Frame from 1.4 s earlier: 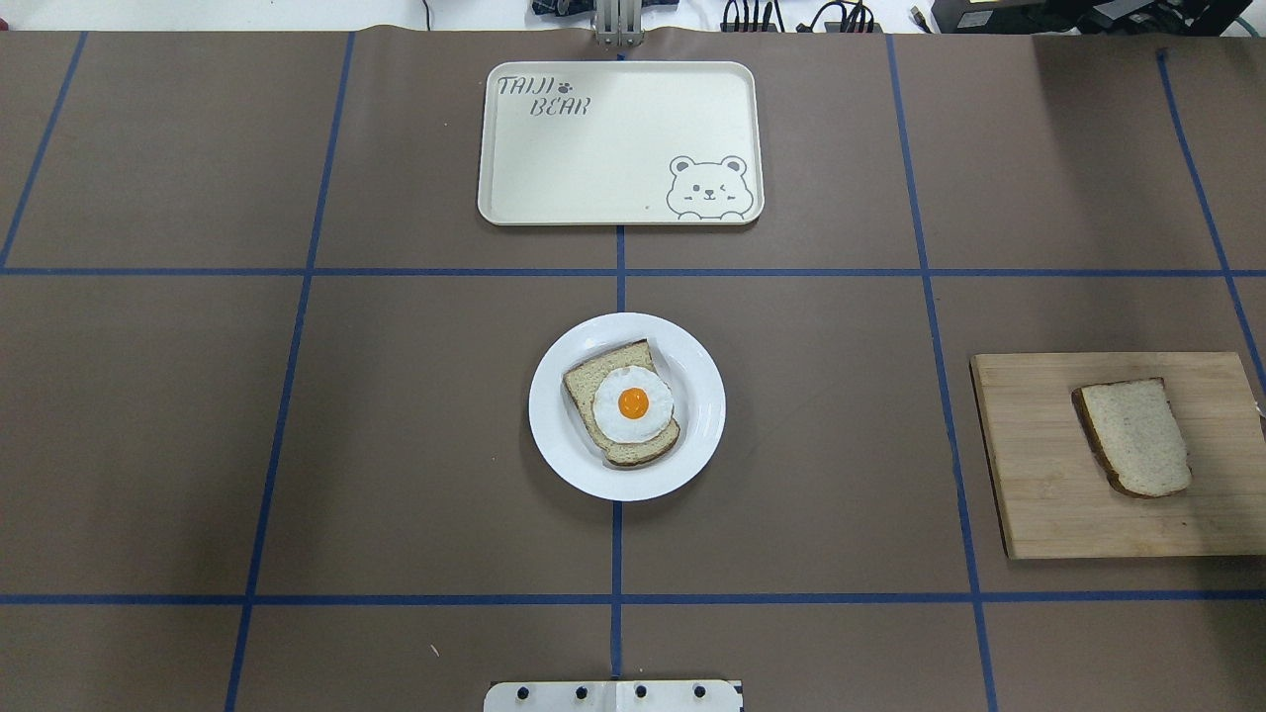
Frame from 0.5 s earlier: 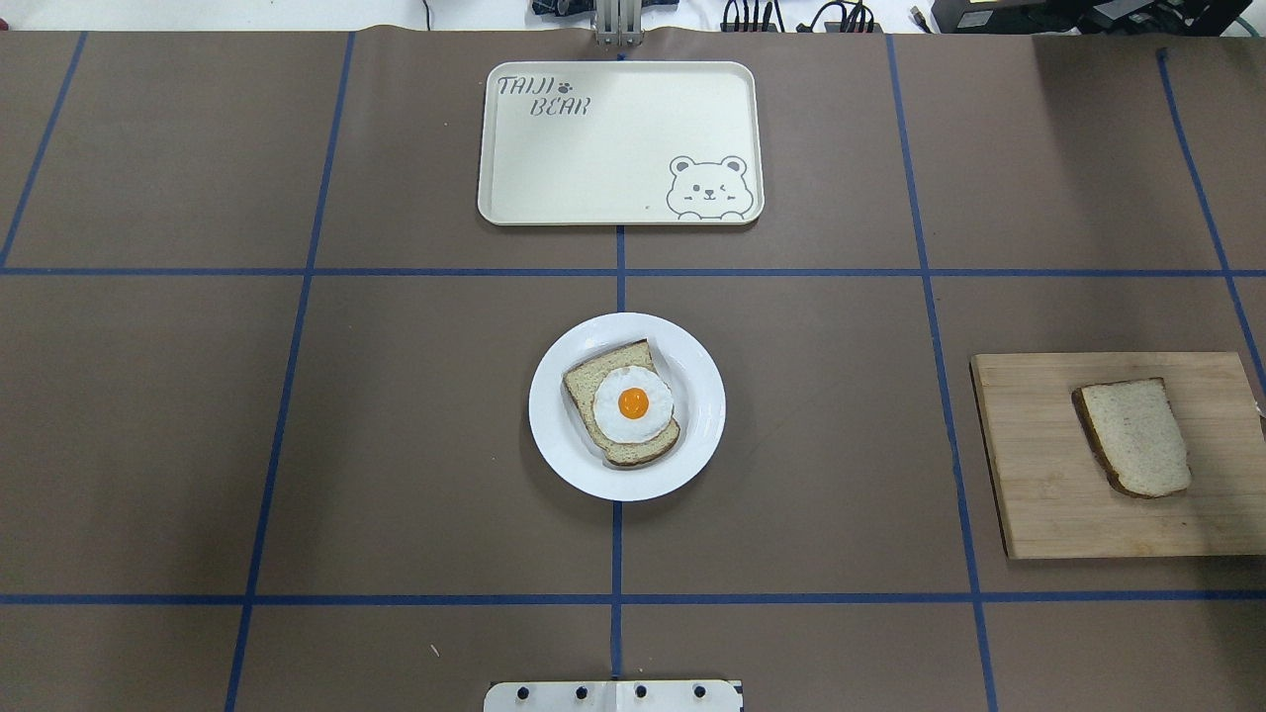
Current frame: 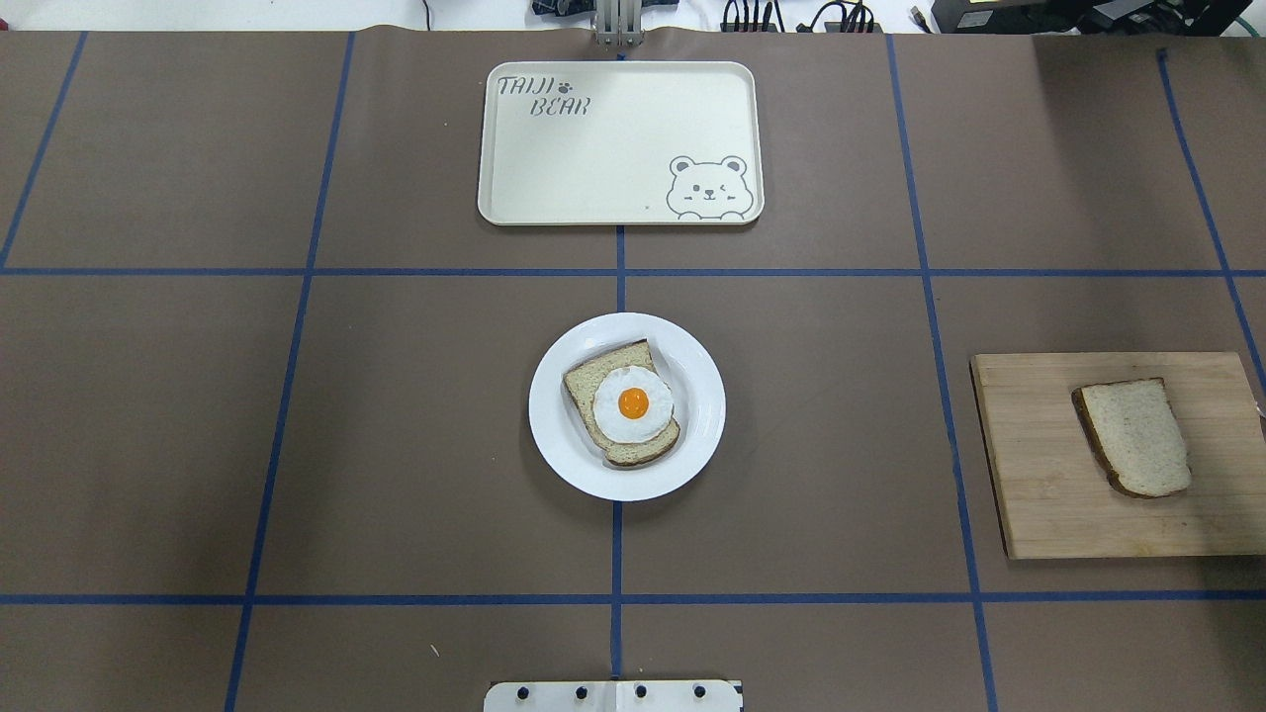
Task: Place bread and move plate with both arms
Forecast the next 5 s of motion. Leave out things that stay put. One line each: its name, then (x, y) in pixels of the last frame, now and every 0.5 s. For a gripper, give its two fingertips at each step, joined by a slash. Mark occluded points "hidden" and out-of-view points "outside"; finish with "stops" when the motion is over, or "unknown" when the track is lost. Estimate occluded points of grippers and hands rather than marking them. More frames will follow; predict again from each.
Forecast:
robot's right gripper: outside outside outside outside (1260, 333)/outside (1238, 359)/outside (1195, 378)/(1255, 369) (1164, 392)/(1225, 389) (1163, 400)/(1223, 398) (1153, 411)/(1210, 408) (1153, 419)/(1195, 417)

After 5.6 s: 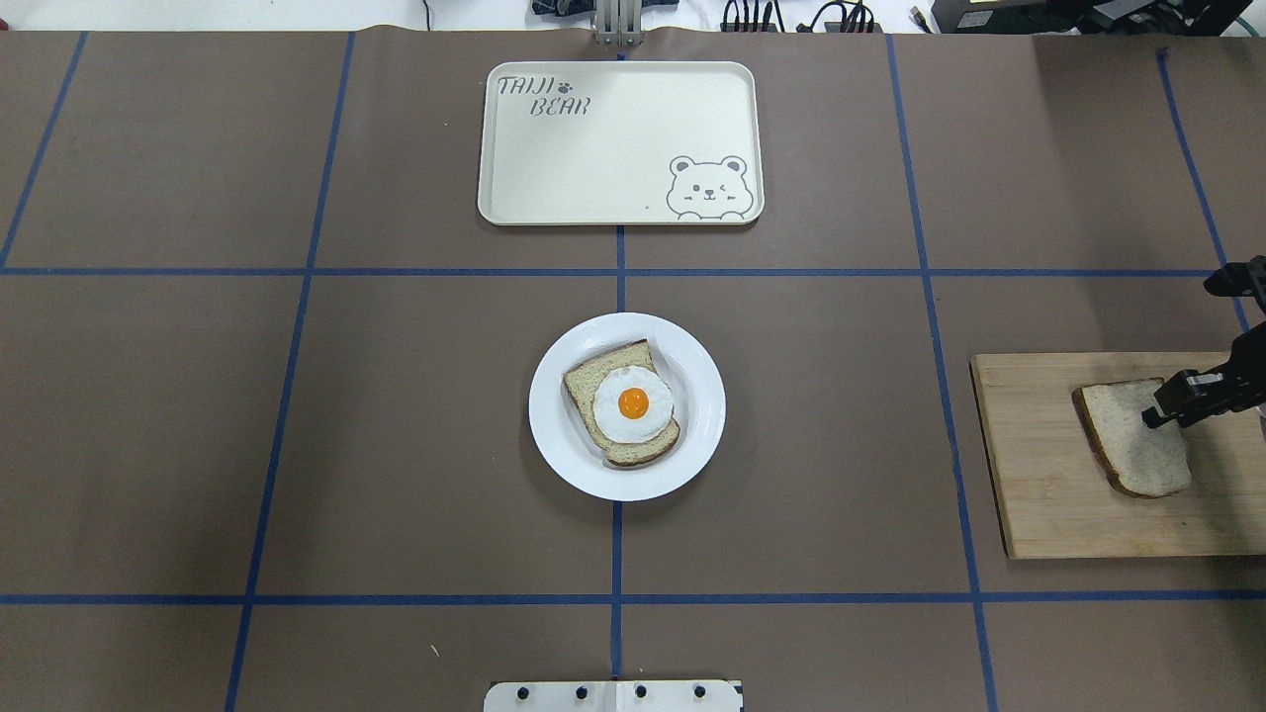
bread slice: (1133, 437) (1118, 435) (1069, 425) (919, 404) (770, 383) (631, 365) (633, 389) (623, 400) stops
robot's left gripper: outside outside outside outside outside outside outside outside outside outside (133, 308)/(197, 284)
robot's right gripper: (1162, 421)/(1177, 420) (1163, 416)/(1167, 415) (1122, 399)/(1124, 399) (984, 308)/(986, 308) (792, 287)/(793, 288) (665, 343)/(667, 343) (662, 365)/(664, 364) (653, 377)/(655, 377) (650, 380)/(663, 376) (684, 354)/(739, 341) (849, 283)/(904, 283)

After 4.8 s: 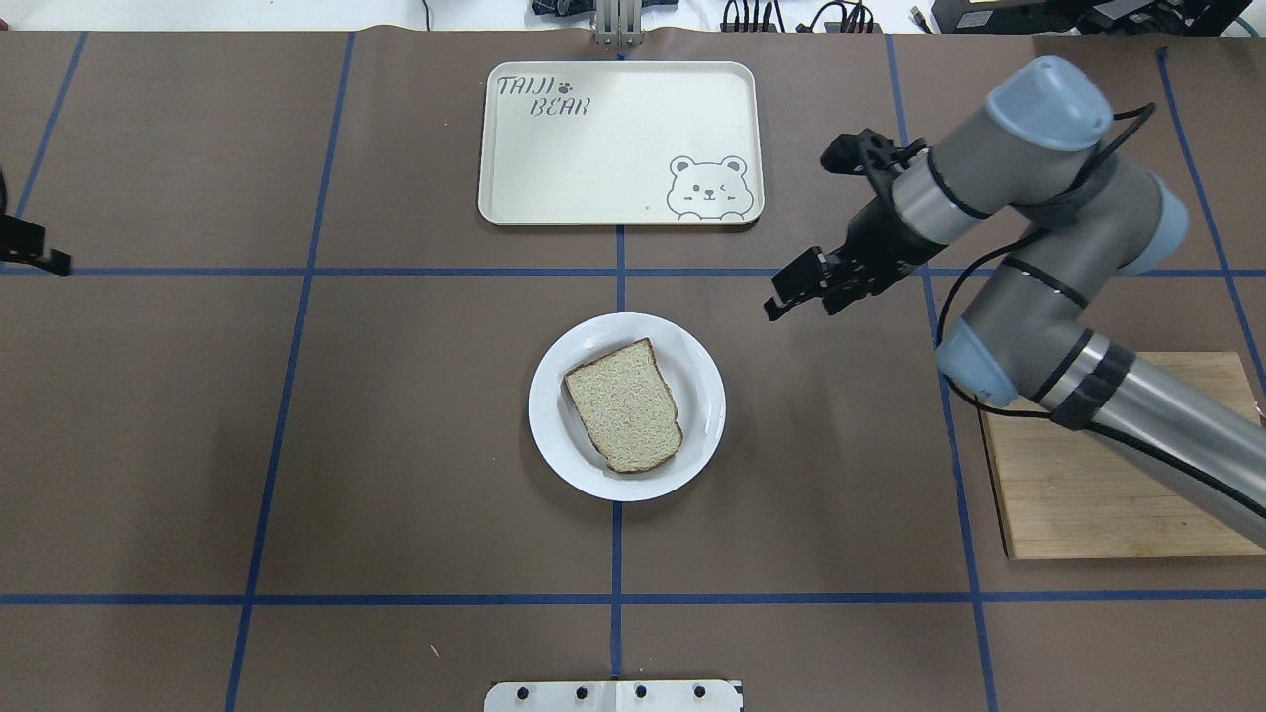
bread slice: (623, 405) (623, 405) (623, 405) (623, 405) (623, 405) (623, 405) (623, 405) (631, 404) (641, 400) (648, 381) (653, 280)
white plate: (627, 405) (627, 405) (627, 405) (627, 405) (627, 405) (627, 405) (629, 405) (635, 403) (643, 398) (650, 381) (654, 281)
bread slice: (621, 403) (621, 403) (621, 403) (621, 403) (621, 403) (621, 403) (623, 403) (630, 402) (639, 399) (646, 383) (651, 283)
robot's left gripper: outside/(67, 273) (313, 348)/(375, 314) (456, 410)/(515, 372) (480, 418)/(533, 380) (505, 435)/(552, 401) (528, 444)/(566, 415) (552, 456)/(580, 435) (569, 454)/(583, 442) (580, 449)/(584, 446) (591, 414)/(593, 412) (607, 314)/(608, 311)
robot's right gripper: (768, 315)/(823, 309) (943, 267)/(999, 272) (1076, 284)/(1135, 277) (1198, 262)/(1262, 246) (1215, 255)/outside stops

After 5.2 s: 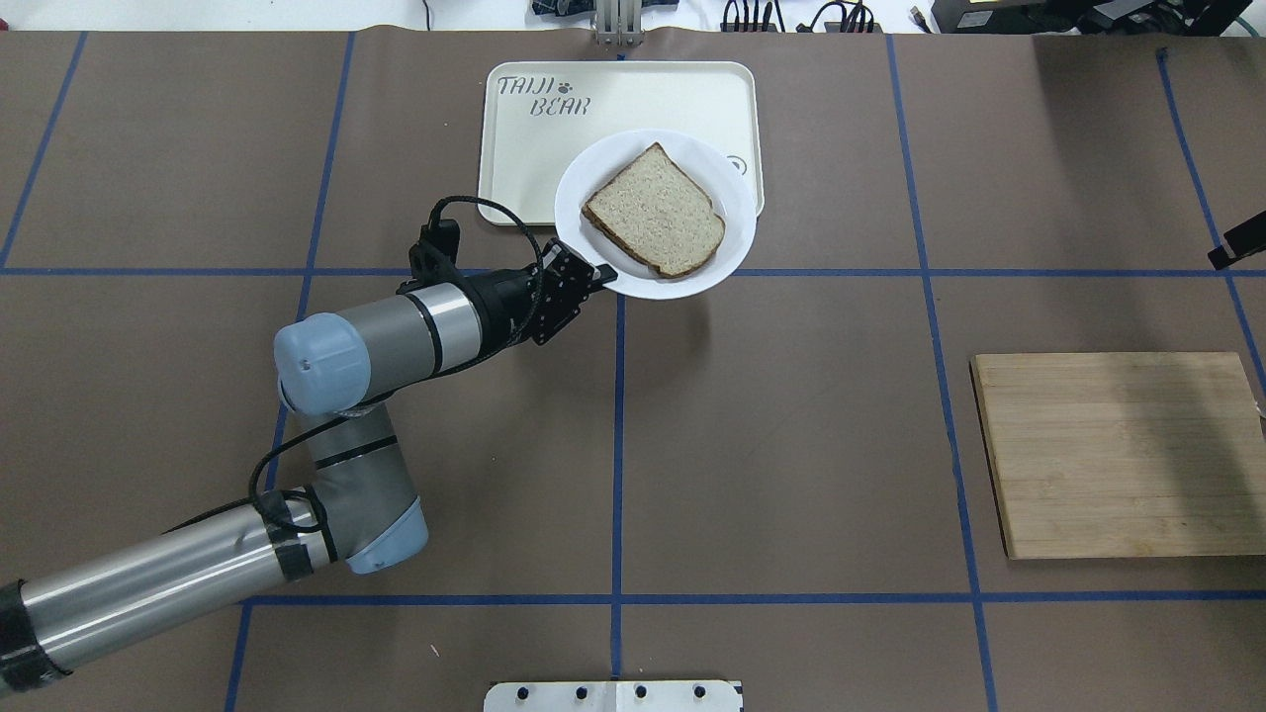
bread slice: (655, 212) (618, 150) (619, 126) stops
white plate: (655, 214) (615, 154) (614, 132) stops
bread slice: (653, 216) (617, 156) (617, 132) stops
robot's left gripper: (612, 277)/(613, 274) (595, 212)/(595, 209) (601, 189)/(601, 186) (613, 184)/(614, 180) (609, 206)/(615, 156) (551, 252)/(560, 184) (400, 233)/(422, 176) (137, 178)/(184, 150) outside/(5, 178) outside outside
robot's right gripper: (1226, 258)/outside (1245, 258)/outside (1253, 261)/outside (1257, 258)/outside (1256, 257)/outside (1256, 258)/outside (1260, 254)/outside (1255, 244)/outside (1260, 237)/outside outside outside

